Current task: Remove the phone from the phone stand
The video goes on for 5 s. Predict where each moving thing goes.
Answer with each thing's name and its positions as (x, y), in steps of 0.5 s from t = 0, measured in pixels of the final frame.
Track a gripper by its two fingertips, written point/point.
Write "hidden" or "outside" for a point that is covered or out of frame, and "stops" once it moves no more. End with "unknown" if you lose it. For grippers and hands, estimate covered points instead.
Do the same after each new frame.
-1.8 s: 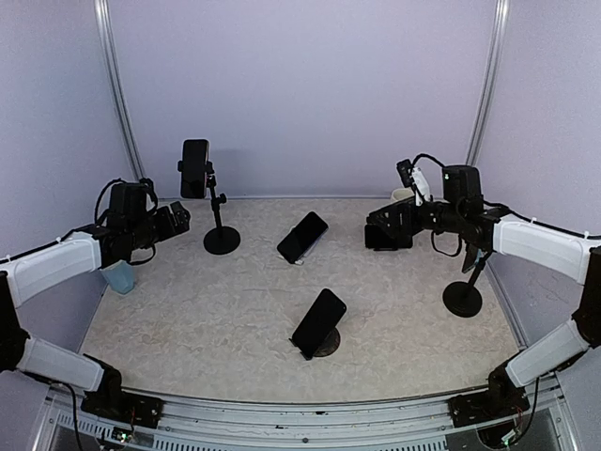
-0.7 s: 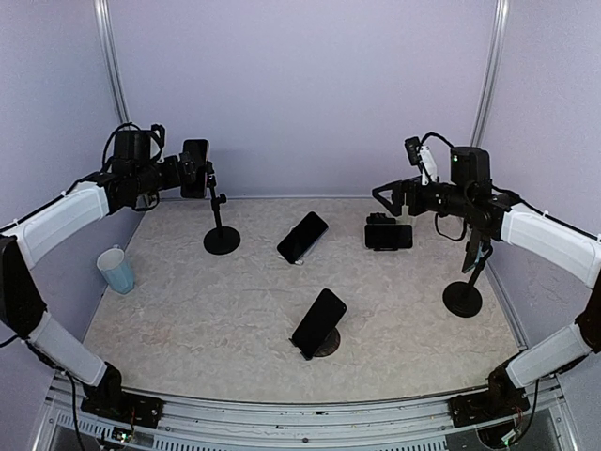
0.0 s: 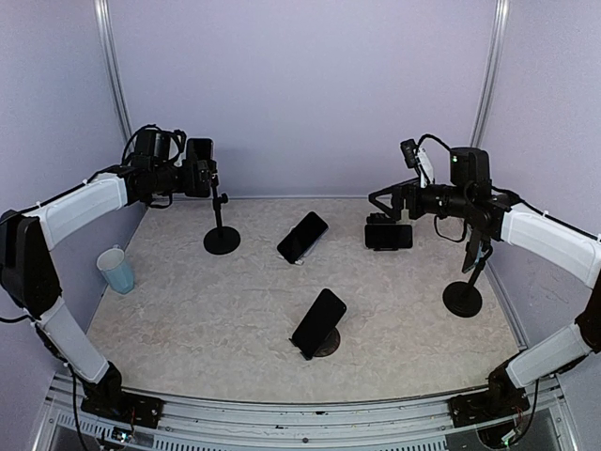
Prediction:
black phone with reddish edge: (198, 167) (196, 169) (195, 169) (194, 170) (194, 166) (201, 164) (199, 159) (177, 154) (159, 163) (162, 195) (165, 227)
black pole stand with clamp: (217, 211) (216, 212) (216, 212) (215, 213) (213, 225) (216, 237) stops
robot's left gripper: (179, 180)/(212, 176) (180, 182)/(212, 179) (182, 186)/(214, 184) (185, 186)/(211, 185) (182, 193)/(207, 192) (201, 180)/(226, 180) (192, 182)/(219, 181) (167, 169)/(194, 165) (147, 180)/(172, 172) (154, 218)/(177, 211) (155, 248)/(179, 242)
robot's right gripper: (370, 198)/(392, 190) (369, 197)/(390, 188) (368, 197)/(389, 189) (368, 198)/(389, 190) (367, 191)/(388, 183) (366, 185)/(385, 178) (364, 187)/(382, 179) (364, 187)/(382, 180) (362, 190)/(379, 182) (361, 203)/(376, 195) (360, 213)/(374, 206)

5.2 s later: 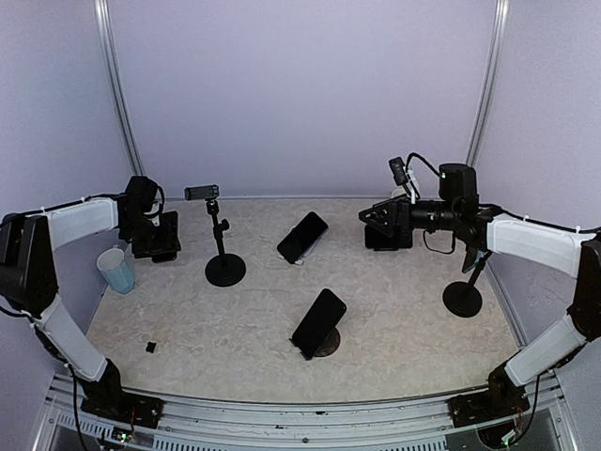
black phone with reddish edge: (166, 237) (167, 257) (169, 271) stops
black pole stand with clamp: (219, 239) (219, 239) (219, 239) (219, 239) (219, 239) (219, 239) (219, 239) (219, 239) (218, 238) (215, 237) (205, 217)
robot's left gripper: (154, 253)/(178, 249) (155, 275)/(179, 272) (155, 285)/(179, 283) (152, 277)/(184, 276) (142, 218)/(175, 208) (162, 170)/(199, 161) (185, 192)/(225, 183) (187, 196)/(229, 189) (188, 195)/(224, 189) (182, 192)/(213, 186) (173, 175)/(203, 170)

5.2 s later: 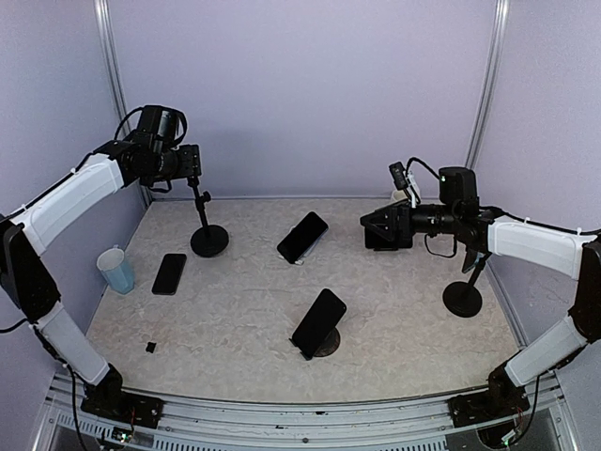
black pole stand with clamp: (202, 210) (181, 209) (175, 210) stops
robot's left gripper: (169, 167)/(197, 162) (147, 167)/(172, 162) (145, 168)/(172, 163) (136, 149)/(170, 141) (135, 115)/(174, 107) (214, 179)/(255, 188) (269, 269)/(303, 291) (291, 305)/(321, 328) (299, 320)/(328, 343) (307, 323)/(329, 341) (304, 316)/(326, 335)
robot's right gripper: (361, 221)/(376, 214) (361, 217)/(376, 211) (361, 215)/(376, 208) (361, 215)/(376, 208) (364, 216)/(378, 208) (369, 231)/(382, 224) (370, 236)/(384, 229) stops

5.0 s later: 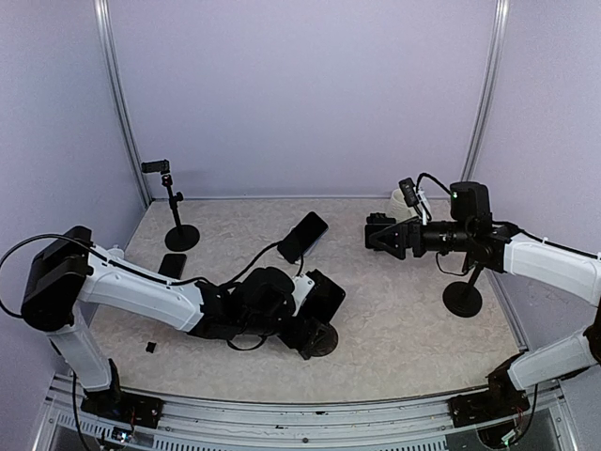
black phone: (317, 312) (285, 276) (246, 266) (218, 272) (218, 278) (220, 274) (220, 274) (220, 274) hidden (220, 274) (220, 274)
robot's left gripper: (305, 312)/(327, 331) (278, 276)/(303, 287) (219, 270)/(246, 271) (203, 284)/(230, 283) (204, 285)/(230, 284) (206, 279)/(233, 278) (205, 277)/(239, 276) (226, 243)/(261, 247) (270, 289)/(301, 307) (293, 316)/(321, 338) (303, 322)/(331, 343)

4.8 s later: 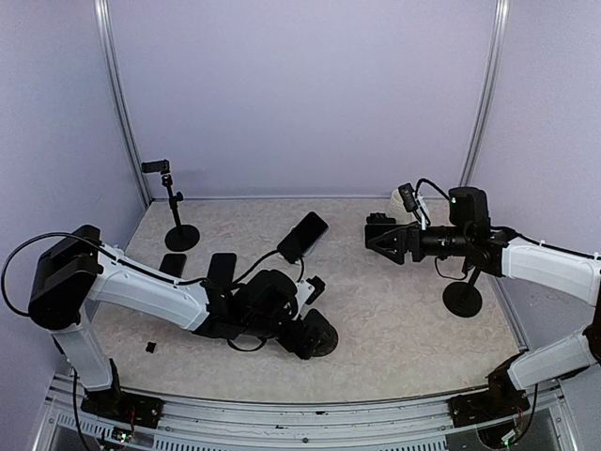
short black stand with round base: (315, 335) (315, 334) (285, 295) (255, 257) (235, 228) (229, 226) stops
robot's left gripper: (300, 319)/(329, 342) (307, 321)/(329, 338) (295, 304)/(317, 317) (247, 254)/(272, 259) (221, 224)/(245, 223) (214, 222)/(236, 220) (215, 225)/(236, 223) (212, 224)/(241, 221) (208, 188)/(241, 185) (246, 201)/(276, 212) (285, 221)/(312, 238)

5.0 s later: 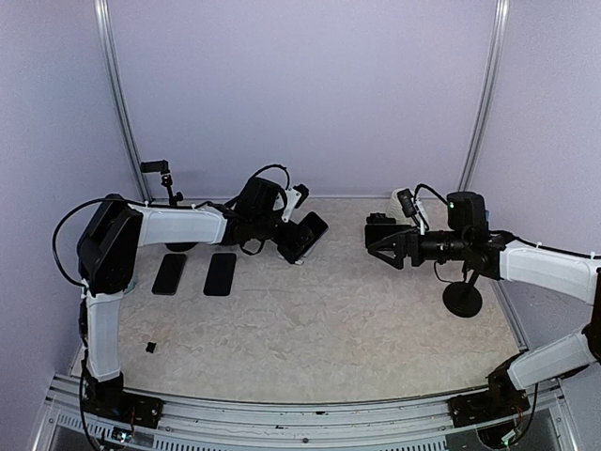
black phone with bluish edge: (302, 237) (302, 237) (302, 237) (299, 235) (295, 229) (289, 217) (276, 218) (271, 248) (274, 274) (276, 283) (276, 286)
robot's left gripper: (285, 221)/(312, 238) (289, 226)/(315, 245) (287, 231)/(313, 249) (287, 231)/(307, 243) (286, 232)/(306, 241) (281, 219)/(303, 226) (264, 220)/(289, 222) (257, 257)/(284, 258) (261, 274)/(287, 272) (263, 286)/(290, 285) (262, 287)/(292, 285)
robot's right gripper: (369, 249)/(385, 242) (369, 250)/(385, 243) (369, 250)/(385, 243) (368, 251)/(384, 244) (368, 251)/(384, 244) (368, 251)/(384, 245) (368, 252)/(385, 245) (367, 243)/(383, 238) (359, 238)/(376, 233) stops

